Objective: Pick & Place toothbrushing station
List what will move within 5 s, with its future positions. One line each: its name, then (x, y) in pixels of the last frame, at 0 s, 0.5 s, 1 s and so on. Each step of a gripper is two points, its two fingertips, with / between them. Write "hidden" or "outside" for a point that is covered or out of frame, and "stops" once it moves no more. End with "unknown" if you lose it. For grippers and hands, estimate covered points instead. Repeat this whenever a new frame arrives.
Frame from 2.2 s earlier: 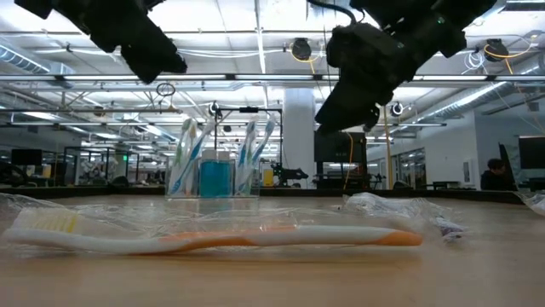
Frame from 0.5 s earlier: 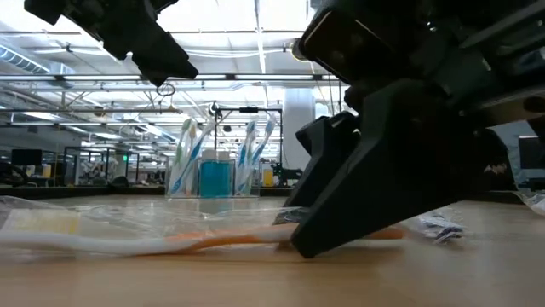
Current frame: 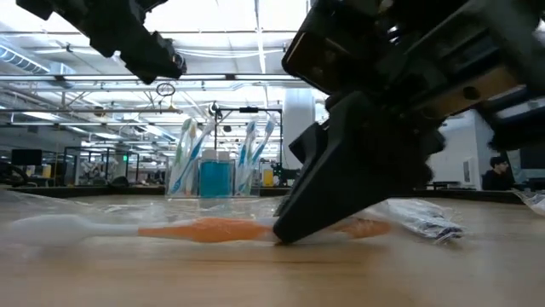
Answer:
wrapped orange toothbrush: (198, 228) (217, 32) (298, 0) (283, 0) (274, 0) (272, 0) (272, 0) (266, 10) (187, 67) (175, 104) (182, 136)
robot's left gripper: (182, 76)/(171, 63) (182, 28)/(175, 17) (197, 1)/outside outside outside outside outside outside (200, 52)/(200, 51) (186, 92)/(188, 92) (193, 122)/(195, 122)
robot's right gripper: (272, 235)/(271, 235) (242, 46)/(242, 47) outside outside outside (277, 0)/(277, 2) (277, 0)/(277, 3) (275, 10)/(275, 19) (274, 55)/(278, 62) stops

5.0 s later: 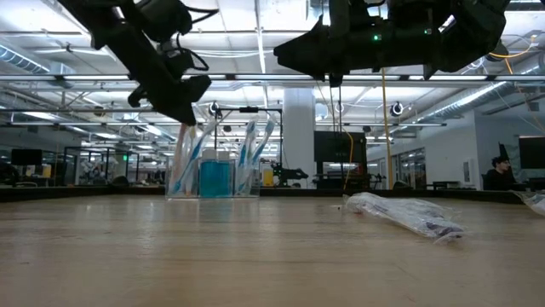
wrapped orange toothbrush: (182, 136) (181, 155) stops
wrapped purple toothbrush: (404, 216) (404, 216) (404, 216) (404, 216) (404, 216) (404, 216) (404, 216) (404, 216) (409, 216) (405, 212) (340, 173)
robot's left gripper: (193, 122)/(195, 122) (193, 142)/(197, 141) (187, 143)/(199, 143) (182, 134)/(195, 136) (177, 87)/(188, 82) (172, 61)/(181, 54) (171, 60)/(179, 53) (171, 60)/(178, 53) (171, 60)/(178, 53) (171, 60)/(178, 53) (160, 49)/(164, 42)
robot's right gripper: (274, 54)/(278, 61) (274, 53)/(278, 61) (274, 53)/(278, 61) (274, 53)/(278, 61) (275, 66)/(279, 74) (249, 18)/(253, 36) (323, 119)/(333, 128) (356, 180)/(369, 187) (356, 215)/(371, 218) (345, 207)/(353, 210) (284, 165)/(285, 166)

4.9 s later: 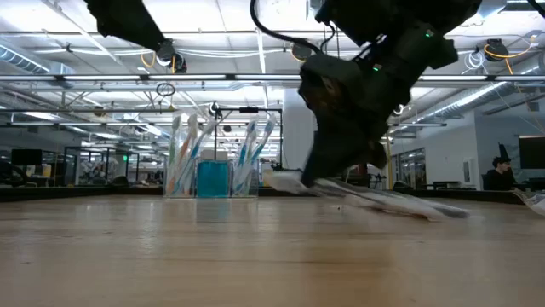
wrapped purple toothbrush: (364, 195) (241, 83) (254, 78) (248, 70) (247, 67) (246, 63) (245, 60) (245, 60) (246, 62) (244, 73) (236, 92)
robot's left gripper: (162, 50)/(166, 42) (159, 48)/(163, 41) (160, 46)/(165, 41) (182, 54)/(191, 50) (216, 31)/(219, 21) (223, 55)/(223, 41) (248, 53)/(247, 40) (247, 53)/(248, 41) (248, 46)/(248, 45) (246, 58)/(246, 57) (234, 82)/(234, 82)
robot's right gripper: (304, 182)/(305, 183) (221, 51)/(222, 52) (248, 51)/(249, 51) (243, 42)/(243, 43) (240, 31)/(240, 32) (240, 28)/(240, 29) (240, 29)/(240, 30) (240, 30)/(240, 31) (240, 33)/(240, 34) (238, 43)/(240, 48) (257, 60)/(261, 66)

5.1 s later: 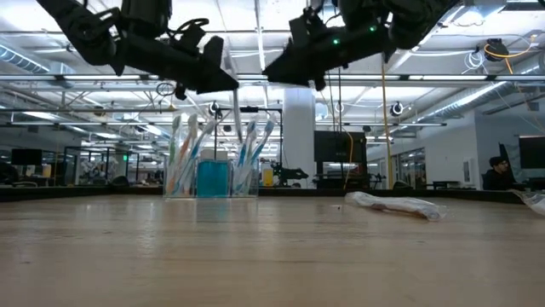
wrapped orange toothbrush: (181, 154) (182, 155) (186, 157) (192, 158) stops
wrapped purple toothbrush: (234, 96) (239, 125) (246, 147) (252, 152) stops
wrapped maroon toothbrush: (396, 206) (396, 206) (396, 206) (396, 206) (396, 206) (396, 206) (396, 206) (396, 206) (396, 206) (393, 205) (385, 204)
robot's left gripper: (236, 85)/(236, 85) (240, 118)/(240, 118) (254, 137)/(256, 137) (251, 145)/(254, 144) (246, 145)/(255, 143) (227, 101)/(236, 97) (181, 95)/(188, 90) stops
robot's right gripper: (264, 72)/(269, 78) (268, 83)/(272, 88) (270, 79)/(274, 85) (270, 85)/(275, 90) (270, 85)/(275, 90) (272, 91)/(276, 96) (267, 46)/(265, 58) (319, 120)/(325, 125) (374, 186)/(383, 189) (373, 200)/(383, 204) (352, 190)/(360, 194)

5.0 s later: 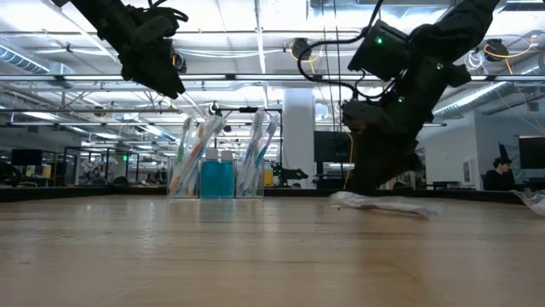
wrapped maroon toothbrush: (385, 204) (382, 205) (385, 205) (383, 200) (346, 170) (315, 93) (304, 60) stops
robot's left gripper: (178, 97)/(184, 92) (178, 97)/(184, 92) (178, 97)/(185, 91) (178, 97)/(185, 92) (182, 93)/(189, 88) (221, 64)/(226, 54) (276, 65)/(281, 50) (285, 67)/(291, 53) (286, 64)/(291, 51) (288, 51)/(293, 37) (290, 41)/(294, 25)
robot's right gripper: (352, 190)/(360, 194) (343, 184)/(350, 188) (347, 200)/(354, 203) (346, 206)/(348, 207) (297, 145)/(297, 145) (284, 37)/(284, 37) (283, 32)/(283, 32) stops

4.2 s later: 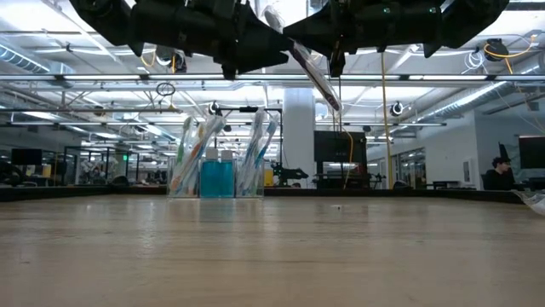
wrapped maroon toothbrush: (305, 61) (305, 60) (304, 59) (304, 58) (303, 59) (302, 61) (294, 70) (266, 78) (218, 93) (178, 110) (177, 127)
robot's left gripper: (287, 58)/(292, 46) (289, 42)/(294, 27) (296, 45)/(300, 29) (303, 47)/(310, 31) (304, 48)/(308, 37) (306, 43)/(306, 42) (304, 56)/(305, 55) (278, 63)/(279, 62) (209, 53)/(211, 52) (187, 106)/(189, 105) (180, 126)/(182, 125)
robot's right gripper: (283, 32)/(283, 32) (283, 32)/(283, 32) (283, 31)/(283, 31) (283, 29)/(283, 29) (283, 29)/(283, 29) (283, 30)/(283, 30) (284, 40)/(284, 41) (284, 38)/(284, 46) (285, 44)/(285, 53) stops

